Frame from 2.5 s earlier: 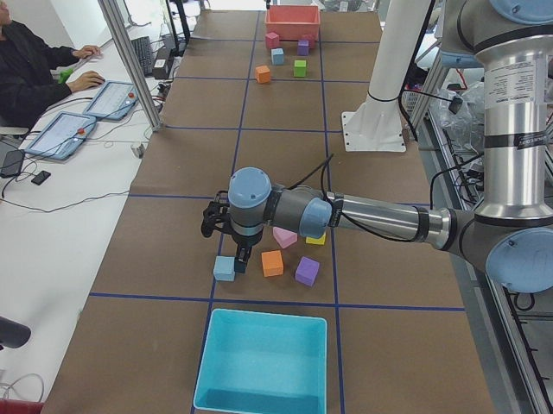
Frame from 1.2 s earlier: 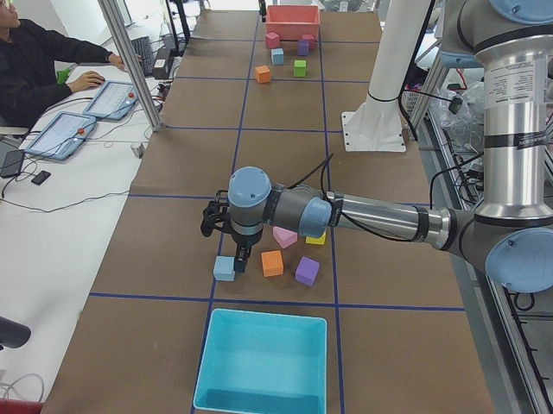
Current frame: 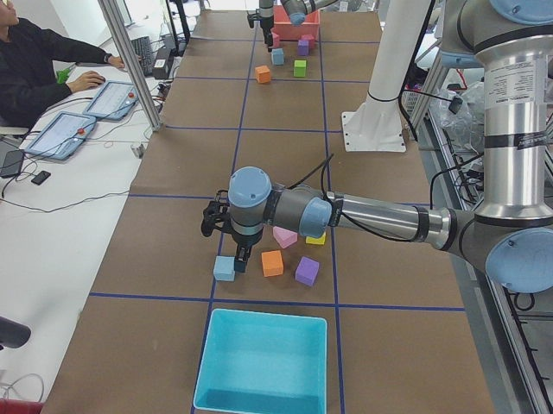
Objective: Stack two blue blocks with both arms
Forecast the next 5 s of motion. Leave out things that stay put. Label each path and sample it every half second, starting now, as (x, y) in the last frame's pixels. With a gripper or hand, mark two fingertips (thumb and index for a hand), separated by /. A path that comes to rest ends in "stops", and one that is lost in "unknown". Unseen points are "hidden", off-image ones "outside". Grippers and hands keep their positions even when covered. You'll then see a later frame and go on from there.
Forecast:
light blue block: (277, 57) (277, 57) (277, 57) (277, 57) (277, 57) (275, 53) (271, 48) (270, 49) (270, 58) (276, 74) (277, 90)
robot's left gripper: (241, 266)/(249, 238) (242, 267)/(249, 238) (242, 267)/(249, 238) (242, 268)/(249, 239) (242, 268)/(249, 239) (242, 268)/(249, 239) (240, 267)/(248, 239) (228, 269)/(237, 241) (209, 258)/(217, 232) (202, 265)/(211, 241) (206, 267)/(214, 243)
robot's right gripper: (269, 50)/(265, 42) (273, 53)/(269, 45) (275, 56)/(271, 47) (276, 58)/(272, 49) (276, 59)/(273, 51) (275, 59)/(273, 54) (272, 55)/(270, 50) (263, 43)/(262, 38) (265, 61)/(265, 55) (275, 84)/(276, 77) (275, 107)/(276, 100)

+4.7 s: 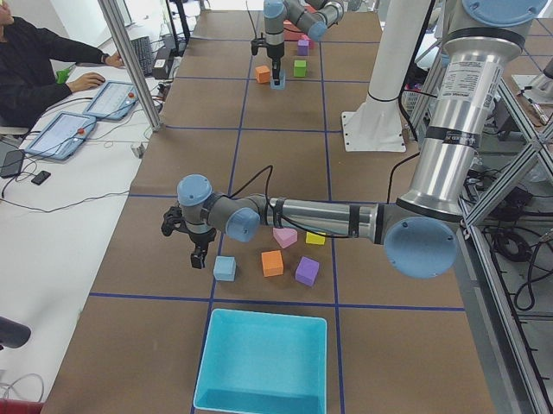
light blue block: (278, 80) (276, 95) (273, 109) (272, 118) (270, 121) stops
light blue block: (225, 268) (225, 268) (225, 268) (225, 269) (225, 269) (225, 270) (224, 271) (224, 272) (222, 246) (223, 206) (238, 140)
robot's left gripper: (203, 265)/(211, 242) (207, 267)/(215, 244) (209, 274)/(217, 251) (212, 282)/(219, 259) (214, 282)/(221, 259) (217, 284)/(224, 261) (219, 285)/(226, 262) (220, 283)/(226, 264) (219, 274)/(223, 260) (216, 215)/(218, 202) (239, 143)/(238, 133)
robot's right gripper: (276, 93)/(277, 86) (273, 111)/(275, 104) (270, 118)/(271, 111) (267, 122)/(269, 114) (267, 125)/(268, 117) (267, 125)/(268, 118) (263, 123)/(265, 111) (255, 113)/(257, 101) (242, 80)/(243, 70) (232, 35)/(231, 26) (231, 11)/(229, 3)

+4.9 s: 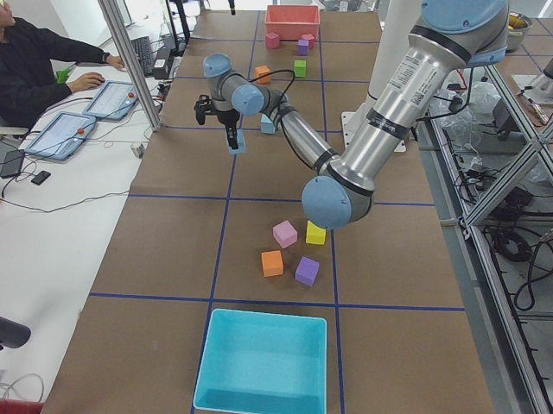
light blue block: (237, 142) (252, 117) (260, 107) (263, 107) (265, 109) (267, 111) (269, 113) (269, 113) (269, 113) (269, 113) hidden
hand on the right: (117, 66)/(124, 69) (117, 66)/(124, 69) (117, 66)/(124, 69) (117, 66)/(124, 69) (117, 66)/(124, 69) (117, 66)/(124, 69) (118, 65)/(127, 66) (126, 57)/(136, 55) (134, 49)/(144, 45) (135, 48)/(145, 45) (125, 56)/(134, 55)
robot's left gripper: (235, 149)/(235, 138) (255, 116)/(253, 107) (264, 110)/(263, 102) (264, 111)/(263, 103) (263, 115)/(263, 108) (267, 118)/(267, 111) (268, 117)/(268, 110) (268, 117)/(268, 109) (268, 115)/(269, 102) (259, 104)/(261, 90) (229, 127)/(235, 110)

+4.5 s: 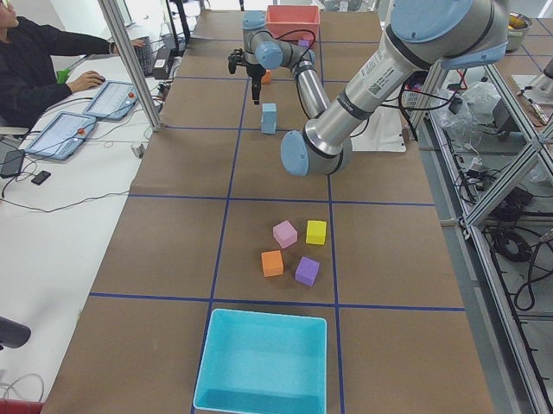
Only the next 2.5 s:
hand on the right: (135, 48)/(145, 45) (124, 56)/(133, 56) (115, 64)/(123, 66) stops
robot's left gripper: (257, 105)/(259, 90) (227, 130)/(234, 113) (209, 181)/(220, 160) (217, 236)/(227, 207) (227, 267)/(234, 235) (232, 275)/(239, 243)

